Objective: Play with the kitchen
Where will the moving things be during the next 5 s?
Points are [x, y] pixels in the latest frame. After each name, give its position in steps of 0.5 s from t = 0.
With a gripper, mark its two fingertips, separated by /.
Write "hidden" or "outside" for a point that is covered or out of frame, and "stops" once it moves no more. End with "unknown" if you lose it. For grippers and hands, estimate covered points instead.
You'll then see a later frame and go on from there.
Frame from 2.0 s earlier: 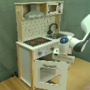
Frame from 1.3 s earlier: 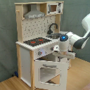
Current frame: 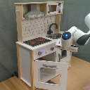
gripper: [61, 50]/[69, 51] [62, 47]/[70, 49] [62, 44]/[70, 46] [61, 41]/[69, 43] [59, 39]/[67, 41] [57, 37]/[65, 39] [56, 36]/[62, 39] [55, 37]/[60, 40] [55, 39]/[60, 42] [55, 41]/[59, 44] [56, 42]/[59, 46]

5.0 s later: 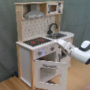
gripper: [56, 42]/[59, 46] [56, 43]/[58, 48] [55, 45]/[57, 51] [54, 48]/[55, 52] [54, 51]/[55, 56] [54, 55]/[55, 60] [54, 58]/[54, 64] [52, 61]/[53, 67] [51, 64]/[52, 71] [51, 66]/[52, 73] [52, 67]/[53, 75]

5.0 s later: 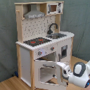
white oven door with window: [50, 76] [50, 75] [50, 72] [48, 71] [46, 69] [45, 69] stops
gripper: [52, 67]/[53, 75] [53, 65]/[54, 73] [55, 61]/[55, 67] [54, 57]/[55, 63] [53, 55]/[55, 61] [50, 55]/[53, 60] [50, 55]/[53, 60] [51, 53]/[54, 59] [53, 51]/[56, 57] [54, 50]/[58, 56] [55, 49]/[59, 54]

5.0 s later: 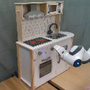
gripper: [55, 49]/[59, 54] [56, 46]/[61, 51] [57, 41]/[62, 48] [57, 35]/[61, 42] [55, 28]/[59, 36] [56, 25]/[59, 33] [56, 25]/[59, 32] [57, 25]/[59, 32] [57, 26]/[58, 32] [55, 27]/[56, 33] [53, 29]/[54, 34]

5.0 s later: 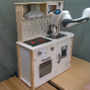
small silver pot: [55, 37] [55, 37] [55, 37] [55, 37] [55, 37] [55, 37] [55, 37] [55, 37] [54, 37] [53, 36] [51, 33]
gripper: [53, 29]/[54, 34] [53, 31]/[53, 36] [53, 33]/[53, 38] [54, 35]/[54, 39] [56, 34]/[56, 38] [57, 35]/[57, 39] [56, 37]/[57, 40] [56, 38]/[56, 38] [55, 38]/[55, 38] [55, 36]/[55, 36] [53, 34]/[53, 34]

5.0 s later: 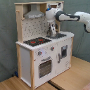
small silver pot: [51, 33] [49, 33] [46, 33] [43, 35] [41, 35] [39, 35] [36, 37] [34, 37] [32, 38] [30, 39] [31, 40]
gripper: [53, 34]/[53, 34] [51, 33]/[51, 33] [48, 34]/[48, 34] [46, 36]/[46, 36] [44, 36]/[44, 36] [42, 37]/[42, 37] [40, 38]/[40, 38] [38, 38]/[38, 38] [36, 39]/[36, 39] [35, 40]/[35, 40] [36, 40]/[36, 40]

